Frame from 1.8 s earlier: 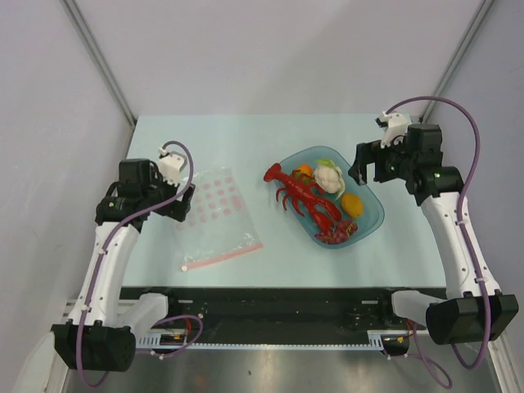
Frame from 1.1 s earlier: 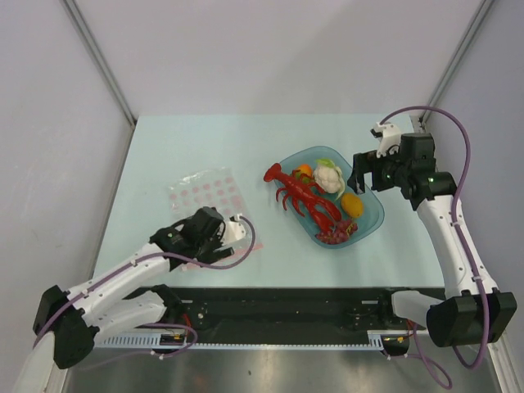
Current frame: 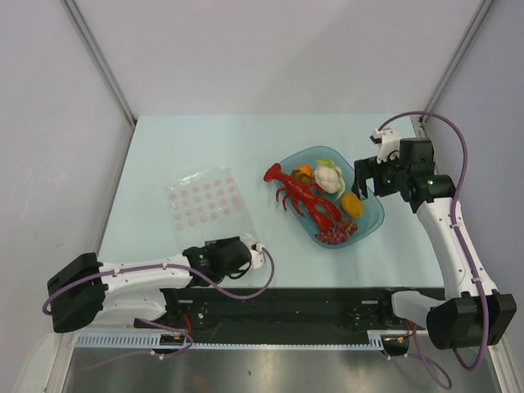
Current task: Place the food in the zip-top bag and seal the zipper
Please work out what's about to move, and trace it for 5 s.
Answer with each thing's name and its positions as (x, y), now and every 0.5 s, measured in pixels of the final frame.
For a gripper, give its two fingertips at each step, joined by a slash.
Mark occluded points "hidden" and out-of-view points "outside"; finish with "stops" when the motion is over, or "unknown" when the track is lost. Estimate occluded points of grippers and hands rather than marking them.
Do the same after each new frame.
clear zip-top bag with pink dots: (213, 218) (210, 208) (210, 191) (214, 176) (215, 174) (209, 174) (206, 174) (209, 174) (210, 176) (211, 177) (208, 183)
robot's left gripper: (217, 243)/(221, 259) (218, 248)/(218, 248) (220, 209)/(220, 209) (220, 172)/(220, 172) (227, 170)/(227, 170) (209, 170)/(209, 170) (199, 172)/(199, 172) (202, 170)/(202, 170) (188, 173)/(188, 173) (192, 173)/(204, 174) (203, 172)/(203, 172)
robot's right gripper: (353, 189)/(380, 181) (353, 188)/(380, 181) (345, 169)/(372, 164) (290, 168)/(312, 160) (244, 161)/(263, 160) (233, 170)/(233, 170) (223, 172)/(243, 168) (221, 174)/(226, 173) (230, 173)/(230, 173) (221, 181)/(221, 181) (237, 168)/(237, 168)

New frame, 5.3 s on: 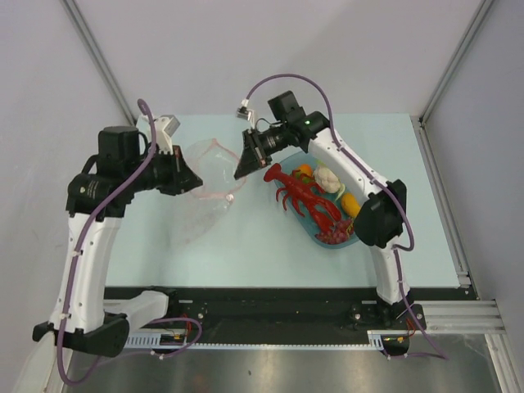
clear zip-top bag with pink dots: (205, 190) (223, 202) (223, 203) (221, 203) (221, 203) (220, 203) (219, 203) (216, 202) (208, 200) stops
red toy lobster: (304, 195) (304, 195) (304, 195) (304, 195) (304, 195) (303, 195) (302, 193) (303, 187) (304, 204) stops
robot's left gripper: (203, 181)/(203, 181) (220, 192)/(220, 192) (229, 188)/(229, 188) (230, 186)/(230, 186) (230, 186)/(230, 186) (230, 186)/(230, 186) (230, 186)/(230, 186) (227, 186)/(227, 186) (217, 180)/(217, 180) stops
robot's right gripper: (236, 177)/(236, 177) (268, 192)/(271, 189) (308, 182)/(321, 172) (323, 208)/(335, 194) (324, 212)/(334, 198) (323, 215)/(331, 202) (326, 210)/(329, 205) (329, 201)/(332, 196) (326, 191)/(326, 191) (321, 214)/(331, 197) (319, 238)/(328, 220)

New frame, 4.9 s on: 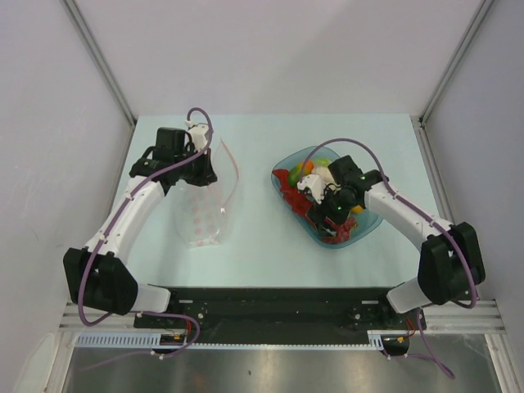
clear zip-top bag with pink dots: (206, 198) (206, 198) (205, 199) (203, 199) (212, 197) (212, 200) (214, 202) (217, 203) (225, 203) (233, 203) (233, 197)
red toy lobster: (304, 205) (303, 202) (301, 190) (295, 186) (289, 178) (293, 185) (289, 191) (278, 193) (265, 196) (247, 205) (231, 203)
robot's left gripper: (217, 178)/(217, 178) (216, 179)/(216, 179) (216, 181)/(216, 181) (213, 178)/(213, 178) (227, 174)/(227, 174) (232, 184)/(232, 184) (243, 193)/(243, 193) (252, 192)/(252, 192) (263, 192)/(263, 192) (263, 188)/(263, 188) (253, 178)/(253, 178)
robot's right gripper: (320, 235)/(328, 218) (321, 235)/(328, 221) (328, 211)/(328, 210) (334, 205)/(334, 202) (331, 186)/(330, 183) (333, 184)/(331, 181) (322, 185)/(320, 183) (306, 189)/(304, 187) (295, 187)/(292, 185) (290, 187)/(276, 172) (313, 202)/(324, 171)

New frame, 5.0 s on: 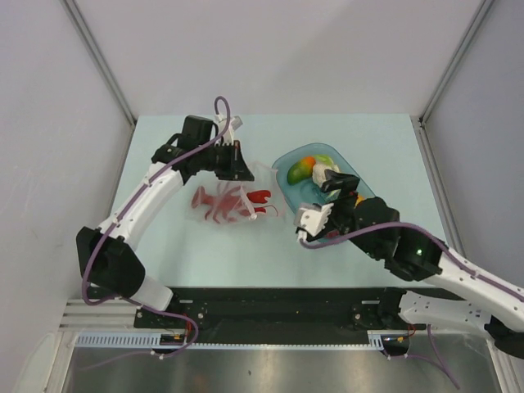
clear zip-top bag with pink dots: (233, 197) (236, 195) (235, 194) (232, 196) (235, 203) (235, 204) (227, 207) (224, 210) (217, 211) (216, 211) (221, 209)
red toy lobster: (231, 203) (233, 201) (233, 201) (231, 204) (236, 217) (235, 216) (221, 218) (216, 220) (207, 224) (206, 224) (211, 220)
white toy cauliflower: (326, 174) (326, 174) hidden hidden (326, 174) (326, 176) (326, 176) (326, 176) (326, 177) (323, 177) (295, 153)
robot's left gripper: (253, 178)/(253, 178) (249, 173)/(249, 173) (247, 174)/(247, 174) (238, 178)/(238, 178) (219, 182)/(219, 182) (232, 173)/(232, 173) (233, 172)/(233, 172) (235, 177)/(235, 177) (228, 177)/(228, 177) stops
robot's right gripper: (313, 203)/(324, 171) (294, 207)/(306, 195) (277, 205)/(290, 196) (273, 206)/(273, 206) (264, 209)/(264, 209) (281, 179)/(281, 179) (305, 169)/(325, 160) (322, 173)/(344, 161) (318, 173)/(336, 165) (326, 173)/(329, 171) (305, 147)/(306, 146)

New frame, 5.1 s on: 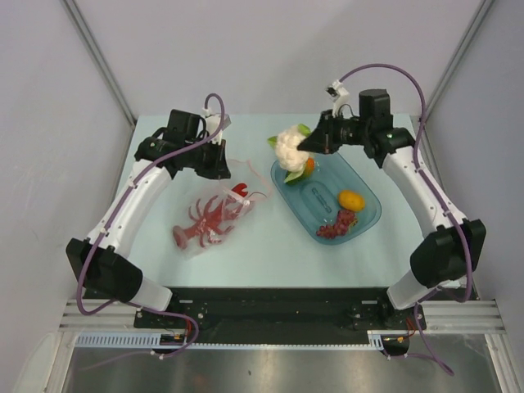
clear zip-top bag with pink dots: (221, 209) (222, 207) (224, 202) (228, 198) (231, 210) (247, 210) (241, 210) (239, 211) (237, 212) (232, 215) (232, 215)
red toy lobster: (212, 219) (214, 218) (216, 213) (221, 207) (227, 225) (247, 229) (240, 227) (238, 229) (235, 231) stops
white toy cauliflower: (292, 150) (258, 176) (252, 182) (248, 177) (230, 198) (240, 208) (231, 206) (229, 206) (225, 207) stops
green and orange toy mango: (300, 171) (300, 171) (300, 171) (300, 171) hidden (300, 171) (300, 171) (300, 171) (299, 173) (300, 170) (281, 138)
robot's left gripper: (230, 175)/(230, 175) (234, 174)/(234, 174) (237, 172)/(237, 172) (241, 174)/(241, 174) (244, 172)/(244, 172) (242, 175)/(242, 175) stops
robot's right gripper: (300, 147)/(301, 147) (261, 179)/(261, 179) (262, 192)/(262, 191) (253, 172)/(253, 171) (233, 188)/(240, 187) (250, 184)/(263, 174) (292, 167)/(312, 160) (295, 165)/(317, 172) (291, 163)/(311, 174) (295, 167)/(310, 175) (274, 129)/(290, 130)

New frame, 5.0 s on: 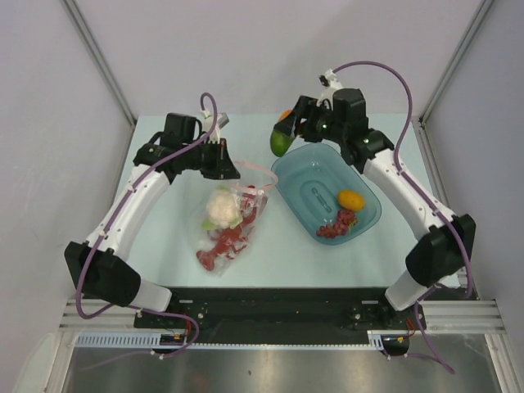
clear zip-top bag with pink dots: (232, 215) (238, 210) (239, 210) (236, 213) (234, 214) (234, 214) (234, 214) (236, 214) (241, 209) stops
green and orange toy mango: (283, 134) (256, 176) (250, 203) (249, 206) (248, 208) (248, 208) (248, 208) (248, 210) (251, 207) (250, 208) (244, 212)
yellow toy lemon: (351, 200) (351, 200) (351, 200) (351, 200) (351, 201) (322, 170) (272, 162) (253, 182) (263, 187) (261, 187) (249, 193)
robot's left gripper: (239, 175)/(239, 175) (240, 172)/(240, 172) (238, 175)/(238, 175) (238, 178)/(238, 178) (238, 178)/(238, 178) (238, 179)/(238, 179) (238, 179)/(238, 179) (238, 178)/(238, 178) (239, 176)/(239, 176) (239, 177)/(239, 177) (227, 181)/(227, 181)
robot's right gripper: (276, 128)/(293, 130) (246, 180)/(267, 174) (297, 161)/(317, 150) (337, 204)/(349, 187) (345, 209)/(353, 195) (319, 166)/(330, 156) (265, 169)/(272, 160) (246, 190)/(254, 179) (268, 176)/(282, 164) (281, 181)/(293, 174) (264, 191)/(264, 191)

